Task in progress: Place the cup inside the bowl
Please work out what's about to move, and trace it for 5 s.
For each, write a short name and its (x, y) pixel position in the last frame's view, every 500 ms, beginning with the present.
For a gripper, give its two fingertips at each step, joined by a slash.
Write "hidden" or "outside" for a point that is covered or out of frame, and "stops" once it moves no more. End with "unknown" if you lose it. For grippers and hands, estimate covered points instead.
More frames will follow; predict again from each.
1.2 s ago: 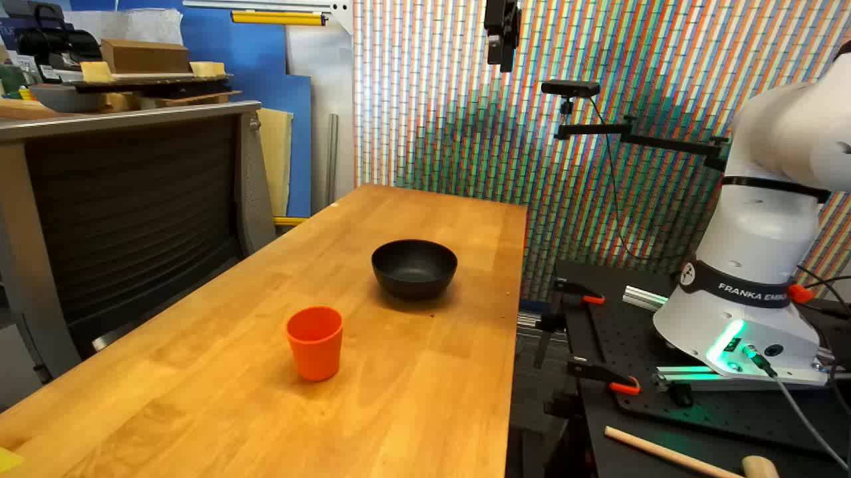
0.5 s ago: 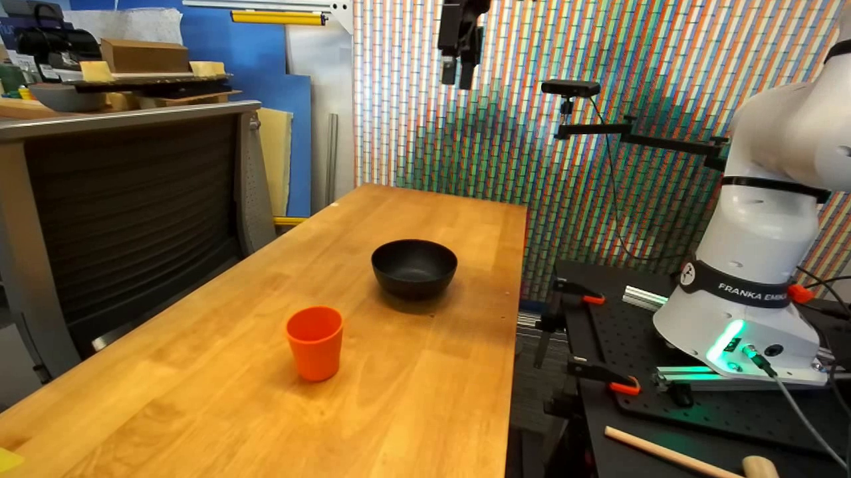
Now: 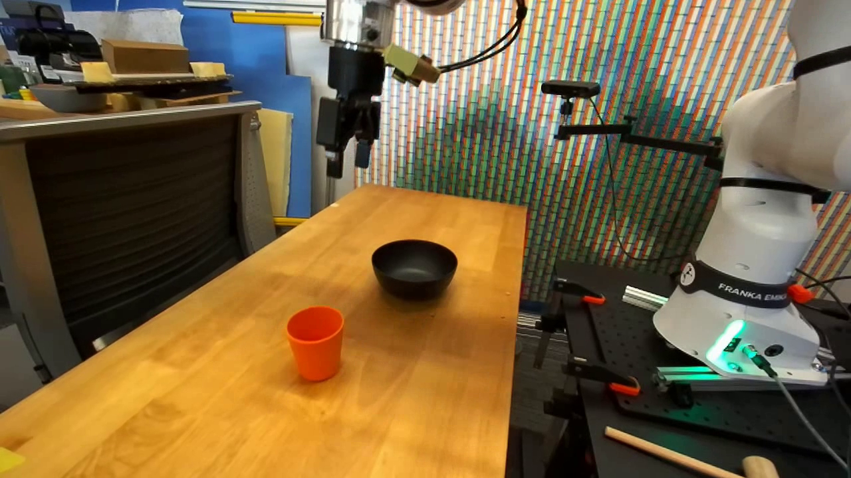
orange plastic cup: (315, 343) (315, 343) (315, 343) (318, 343) (321, 313) (322, 257) (371, 225) (402, 244) (416, 260) stops
gripper: (362, 165)/(338, 175) (328, 233)/(302, 254) (340, 278)/(318, 305) (351, 305)/(336, 328) (342, 322)/(339, 327) (335, 252)/(334, 253) (384, 207)/(383, 208) (418, 233)/(417, 234) (422, 239)/(414, 242) (427, 186)/(405, 193) (424, 132)/(402, 131)

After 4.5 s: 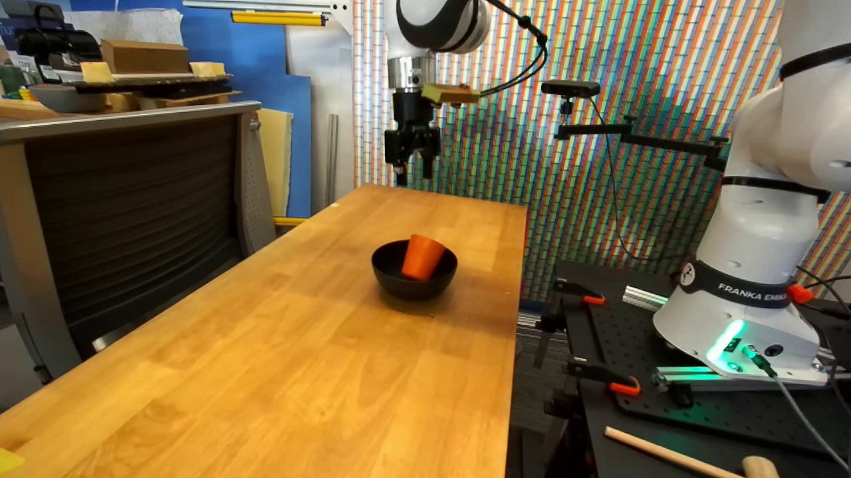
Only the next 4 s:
gripper: (427, 181)/(404, 188) (423, 132)/(401, 130) (425, 181)/(403, 175) (434, 224)/(413, 225) (434, 244)/(414, 250) (421, 255)/(403, 263) (406, 266)/(389, 277) (403, 257)/(388, 268) (392, 220)/(378, 227)

